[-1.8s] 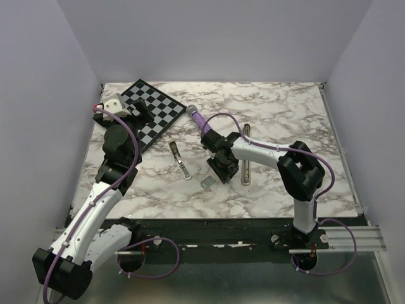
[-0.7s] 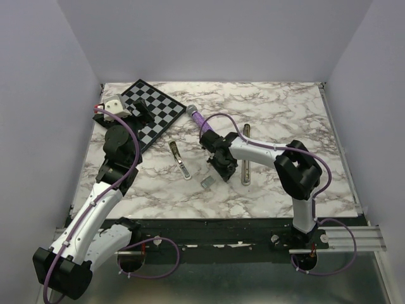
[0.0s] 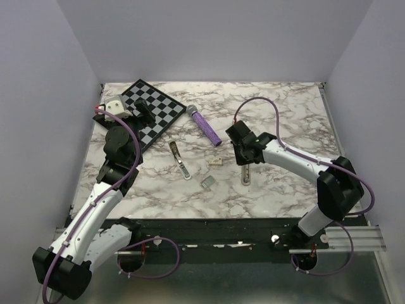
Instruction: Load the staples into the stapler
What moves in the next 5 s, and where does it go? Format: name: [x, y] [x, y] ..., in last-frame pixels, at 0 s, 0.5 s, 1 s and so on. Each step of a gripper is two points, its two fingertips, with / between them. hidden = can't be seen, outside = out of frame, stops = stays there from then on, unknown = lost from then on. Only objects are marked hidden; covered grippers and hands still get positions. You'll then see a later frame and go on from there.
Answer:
robot's right gripper: [241, 161]/[243, 161] [246, 162]/[248, 162] [246, 161]/[248, 161] [247, 162]/[249, 162] [247, 162]/[249, 162] [247, 162]/[249, 162] [246, 162]/[249, 162] [244, 163]/[250, 164] [248, 157]/[257, 157] stops

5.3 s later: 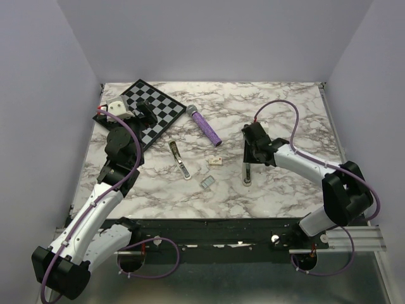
robot's left gripper: [121, 108]/[146, 100] [121, 107]/[146, 100] [121, 107]/[146, 100] [122, 107]/[146, 100] [123, 107]/[147, 100] [131, 108]/[155, 102] [138, 109]/[162, 105] [141, 109]/[165, 106] [160, 113]/[184, 114] [214, 140]/[233, 149] [229, 164]/[244, 172]
robot's right gripper: [247, 158]/[256, 159] [248, 159]/[257, 159] [249, 162]/[258, 162] [248, 167]/[257, 167] [248, 174]/[257, 175] [245, 151]/[264, 153] [244, 120]/[261, 122] [242, 126]/[253, 127] [244, 129]/[249, 129] [253, 123]/[259, 123] [257, 123]/[263, 125]

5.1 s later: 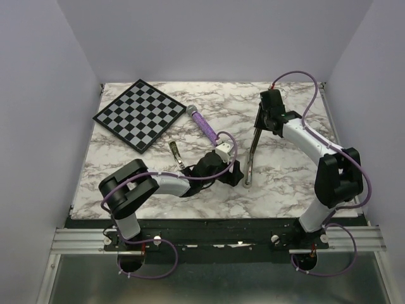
large black and beige stapler: [252, 151] [249, 155] [245, 159] [241, 163] [242, 167] [241, 166] [242, 162] [244, 160] hidden [244, 161] [244, 161]
robot's left gripper: [230, 167]/[244, 174] [237, 169]/[247, 174] [234, 171]/[244, 174] [235, 170]/[241, 170] [238, 168]/[241, 168] [237, 166]/[241, 165] [235, 169]/[240, 168] [226, 168]/[232, 167] [203, 138]/[213, 137] [153, 109]/[173, 109] [142, 117]/[164, 118]
robot's right gripper: [257, 124]/[263, 125] [253, 127]/[259, 128] [246, 131]/[253, 131] [242, 133]/[249, 134] [243, 142]/[250, 142] [243, 155]/[249, 155] [242, 167]/[248, 168] [245, 166]/[251, 166] [243, 167]/[253, 166] [242, 162]/[254, 160] [244, 167]/[252, 165]

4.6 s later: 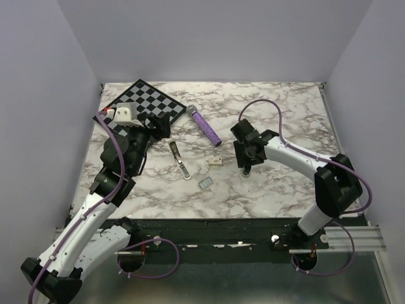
large black and beige stapler: [244, 161] [244, 161] [244, 161] [244, 161] [247, 157] [255, 147] [260, 143] stops
robot's left gripper: [147, 112]/[168, 111] [142, 117]/[164, 118] [142, 118]/[164, 118] [143, 118]/[166, 118] [144, 118]/[166, 118] [144, 118]/[166, 118] [144, 118]/[166, 118] [140, 118]/[163, 117] stops
robot's right gripper: [242, 165]/[253, 163] [243, 166]/[252, 164] [246, 167]/[249, 166] [245, 169]/[249, 168] [248, 161]/[251, 161] [259, 149]/[263, 149] [255, 140]/[267, 138] [213, 163]/[224, 157] [207, 180]/[213, 176] [203, 182]/[208, 178] [204, 182]/[207, 180]

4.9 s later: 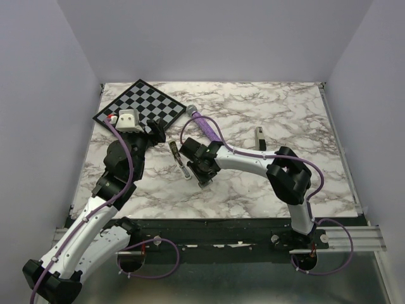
small tray of staples: [205, 183] [210, 181] [212, 181] stops
robot's right gripper: [203, 183]/[207, 180] [207, 181]/[210, 179] [211, 180]/[213, 178] [211, 180]/[214, 178] [211, 180]/[214, 179] [212, 180]/[213, 179] [217, 178]/[222, 175] [212, 181]/[217, 178] [212, 182]/[216, 180] [213, 181]/[214, 180] [214, 178]/[216, 177]

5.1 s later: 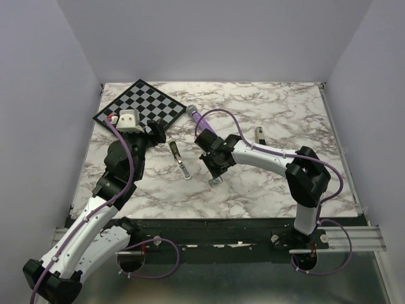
robot's left gripper: [138, 119]/[160, 118] [138, 119]/[160, 118] [138, 119]/[160, 118] [138, 118]/[160, 118] [138, 118]/[160, 117] [138, 118]/[161, 118] [138, 118]/[161, 118] [139, 118]/[162, 118] [148, 120]/[169, 121] [179, 132]/[192, 132] [202, 139]/[208, 132]
robot's right gripper: [214, 177]/[216, 176] [214, 178]/[219, 174] [214, 181]/[218, 177] [215, 180]/[217, 179] [216, 177]/[216, 177] [215, 180]/[218, 177] [215, 182]/[218, 179] [216, 182]/[217, 181] [213, 171]/[215, 170] [211, 153]/[213, 152] [211, 141]/[212, 139]

